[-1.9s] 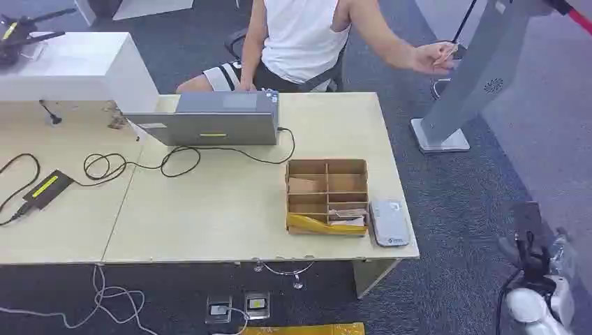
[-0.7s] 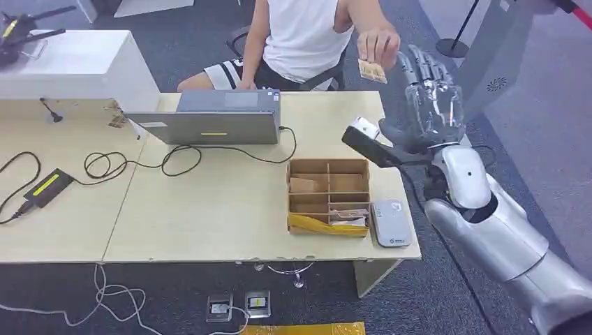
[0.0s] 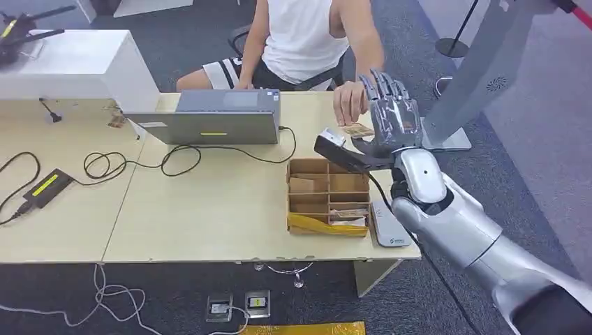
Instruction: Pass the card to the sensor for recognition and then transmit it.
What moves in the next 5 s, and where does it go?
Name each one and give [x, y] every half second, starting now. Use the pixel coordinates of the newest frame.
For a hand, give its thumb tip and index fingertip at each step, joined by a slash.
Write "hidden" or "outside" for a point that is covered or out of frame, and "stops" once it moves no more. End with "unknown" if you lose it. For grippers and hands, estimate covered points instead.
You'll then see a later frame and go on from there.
gold patterned card: [357, 130] [367, 118] [373, 121] [394, 151] [416, 180] [426, 204] [418, 216] [412, 220] [417, 206] [434, 174] [424, 126]
right robot hand: [353, 140]/[362, 76] [367, 123]/[368, 102] [372, 129]/[364, 118] [393, 157]/[390, 145] [414, 186]/[416, 172] [424, 209]/[426, 195] [417, 222]/[415, 208] [412, 225]/[408, 211] [415, 212]/[413, 198] [431, 181]/[431, 166] [423, 133]/[418, 119]
human hand on the right: [341, 123]/[349, 124] [354, 117]/[362, 117] [312, 105]/[320, 114] [312, 112]/[315, 118] [312, 119]/[309, 123] [312, 123]/[306, 126] [313, 124]/[306, 128] [313, 125]/[306, 129] [313, 126]/[306, 130] [313, 126]/[306, 130] [336, 116]/[341, 135]
human hand on the left: [253, 90]/[245, 94] [253, 90]/[245, 94] [253, 90]/[245, 94] [247, 90]/[238, 95] [241, 90]/[231, 95] [237, 91]/[226, 95] [237, 91]/[226, 95] stops

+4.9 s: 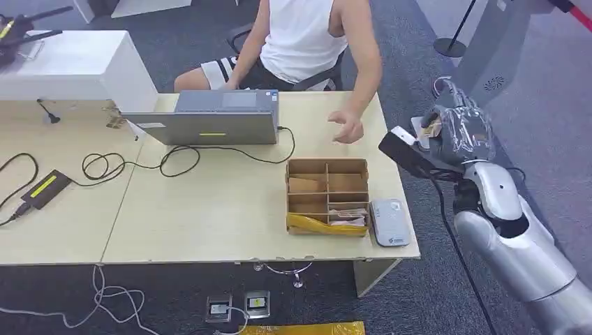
gold patterned card: [431, 129] [395, 117] [376, 110] [343, 117] [318, 119] stops
right robot hand: [429, 136]/[425, 122] [397, 123]/[390, 108] [378, 115]/[373, 98] [371, 127]/[379, 79] [346, 163]/[363, 96] [325, 196]/[341, 131] [325, 221]/[330, 161] [334, 228]/[337, 172] [346, 224]/[354, 170] [350, 224]/[361, 170] [343, 231]/[352, 179]
human hand on the right: [329, 118]/[334, 140] [361, 107]/[367, 119] [367, 100]/[376, 108] [344, 109]/[350, 118] [334, 119]/[338, 128] stops

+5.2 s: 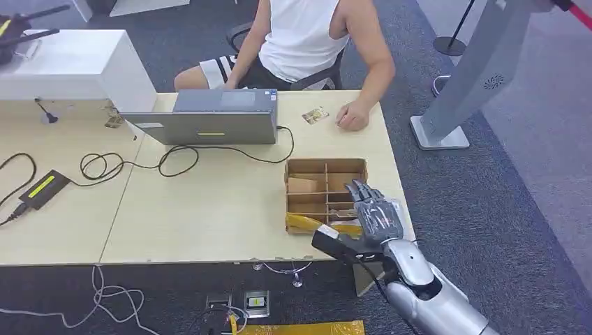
pale brown card: [347, 214] [347, 214] [347, 214] [348, 213] [350, 212] [349, 210] [350, 189] [356, 135] [358, 113] [360, 113] [364, 124]
right robot hand: [339, 236]/[347, 184] [336, 238]/[344, 188] [339, 235]/[349, 183] [342, 230]/[349, 187] [348, 217]/[347, 204] [347, 214]/[340, 206] [351, 194]/[344, 182] [360, 135]/[355, 120] [361, 112]/[359, 95] [362, 116]/[363, 97] [390, 135]/[398, 109]
human hand on the right: [337, 118]/[339, 124] [337, 118]/[339, 124] [337, 118]/[339, 124] [337, 118]/[339, 124] [336, 118]/[339, 125] [336, 119]/[339, 125] [335, 116]/[338, 124] [334, 99]/[337, 113] [343, 103]/[348, 112] [360, 106]/[368, 112] [373, 113]/[377, 122]

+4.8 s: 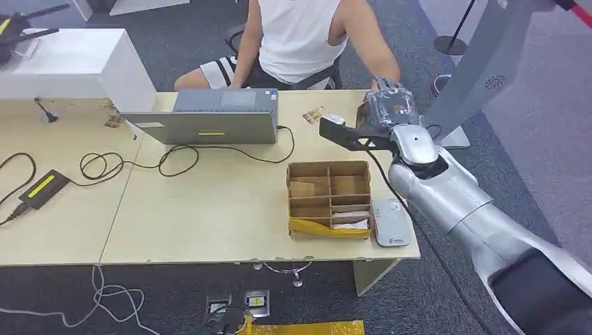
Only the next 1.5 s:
pale brown card: [364, 114] [365, 140] [361, 176] [351, 216]
right robot hand: [364, 118]/[366, 98] [427, 160]/[445, 125] [486, 199]/[518, 172] [527, 227]/[569, 231]
human hand on the right: [371, 102]/[379, 110] [376, 130]/[375, 140] [372, 167]/[364, 179] [359, 205]/[350, 221]

